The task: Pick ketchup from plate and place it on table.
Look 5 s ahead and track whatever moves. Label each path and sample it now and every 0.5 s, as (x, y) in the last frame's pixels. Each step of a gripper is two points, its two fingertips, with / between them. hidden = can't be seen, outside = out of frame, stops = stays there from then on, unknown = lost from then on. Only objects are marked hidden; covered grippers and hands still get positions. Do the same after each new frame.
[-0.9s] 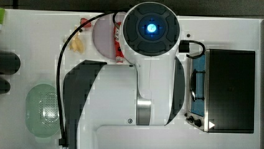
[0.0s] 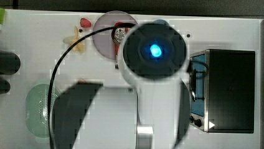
red ketchup bottle: (120, 42) (120, 42) hidden hidden hidden hidden hidden hidden (120, 48) hidden (157, 49)
gripper: (150, 83)/(129, 62) (141, 72)/(121, 59) (134, 59)/(114, 52) (133, 53)/(115, 51) (134, 50)/(117, 48) (131, 41)/(114, 39) (128, 43)/(115, 42) (126, 43)/(115, 41) (131, 41)/(117, 39) (143, 37)/(127, 31) (159, 58)/(144, 50)

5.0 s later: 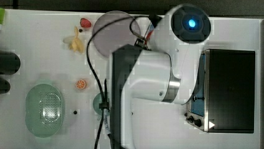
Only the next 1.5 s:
red ketchup bottle: (157, 49) hidden hidden (139, 87)
gripper: (159, 61)/(144, 53) (152, 84)/(139, 76) (147, 89)/(135, 83) (147, 95)/(131, 87)

